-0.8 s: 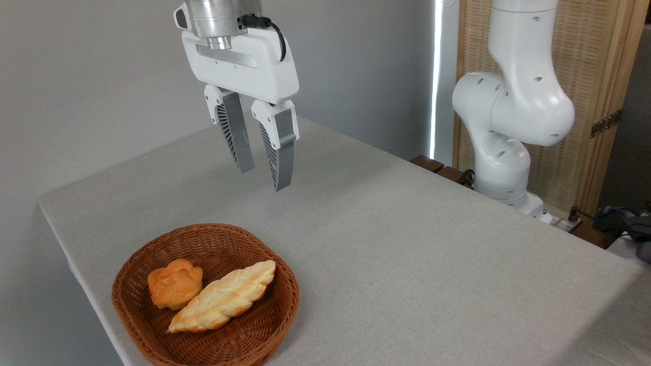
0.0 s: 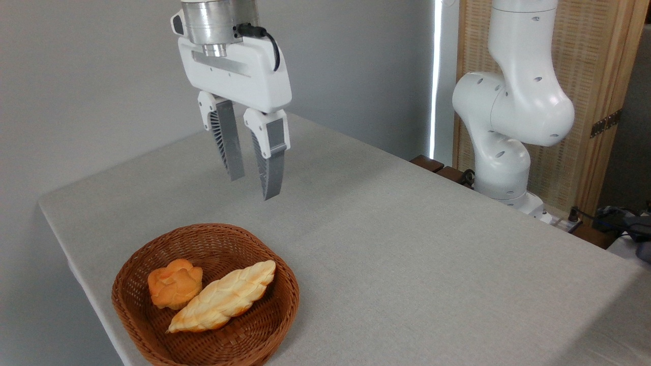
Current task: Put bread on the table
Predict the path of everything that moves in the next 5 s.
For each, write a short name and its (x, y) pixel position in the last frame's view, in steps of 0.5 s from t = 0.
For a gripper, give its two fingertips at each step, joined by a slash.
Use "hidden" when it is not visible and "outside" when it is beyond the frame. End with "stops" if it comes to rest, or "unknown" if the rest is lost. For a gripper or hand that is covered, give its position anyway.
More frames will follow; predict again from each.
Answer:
long braided bread: (224, 298) (224, 298) (224, 298) (224, 298) (224, 298) (224, 298) (224, 298) (224, 299) (224, 300) (223, 300) (214, 283)
robot gripper: (237, 179)/(271, 197) (219, 210)/(250, 234) (225, 238)/(254, 262) (230, 261)/(258, 287) (228, 273)/(255, 297) (222, 278)/(249, 302) (222, 280)/(246, 303) (223, 282)/(243, 302) (224, 284)/(240, 302) (223, 285)/(236, 300) (214, 266)/(226, 278)

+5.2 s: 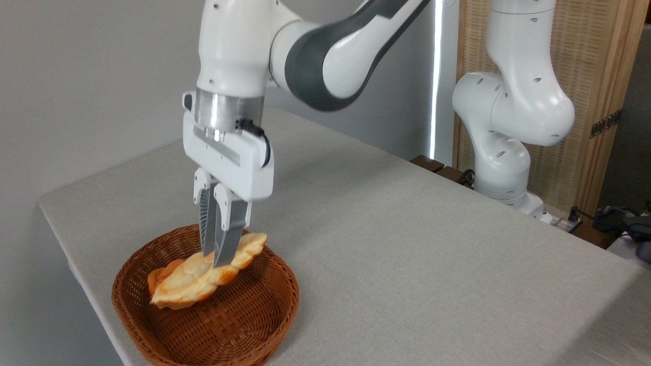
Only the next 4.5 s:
long braided bread: (207, 271) (252, 212) (297, 196) (303, 197) (300, 198) (299, 205) (321, 218) stops
robot gripper: (209, 253)/(221, 265) (251, 196)/(263, 207) (293, 183)/(304, 193) (297, 184)/(311, 195) (291, 185)/(309, 198) (287, 184)/(310, 201) (279, 178)/(307, 199) (266, 169)/(295, 191) (249, 159)/(279, 181) (245, 158)/(277, 180)

